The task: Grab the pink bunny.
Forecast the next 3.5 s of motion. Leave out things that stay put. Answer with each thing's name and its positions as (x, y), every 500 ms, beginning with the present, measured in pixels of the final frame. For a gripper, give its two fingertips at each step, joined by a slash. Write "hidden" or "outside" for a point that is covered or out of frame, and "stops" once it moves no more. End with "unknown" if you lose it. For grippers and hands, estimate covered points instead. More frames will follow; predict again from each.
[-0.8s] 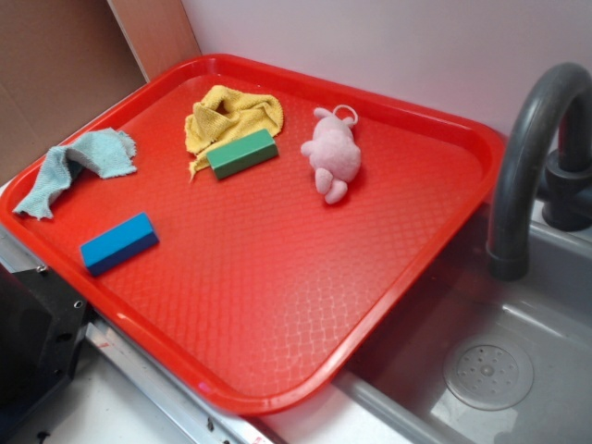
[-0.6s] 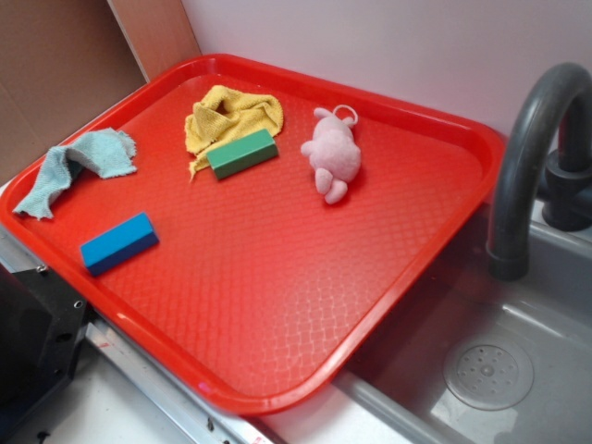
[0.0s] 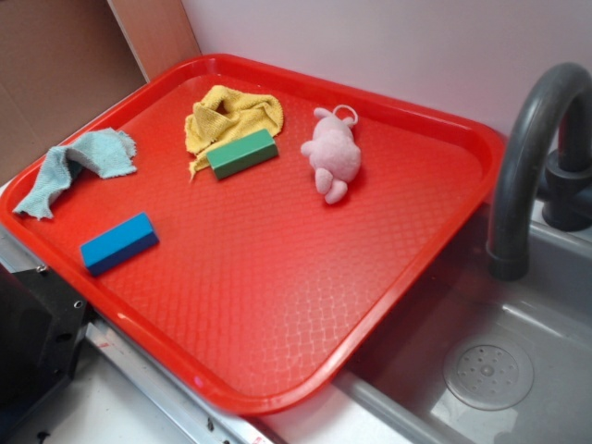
pink plush bunny: (333, 154) (333, 154) (333, 154) (334, 153) (339, 151) (308, 116) (252, 59) (207, 13)
robot's right gripper: outside (61, 10)/outside (191, 46)/(266, 28) (271, 114)/(345, 102) (301, 166)/(372, 160) (331, 168)/(386, 164) (270, 131)/(310, 129) (159, 22)/(190, 19)

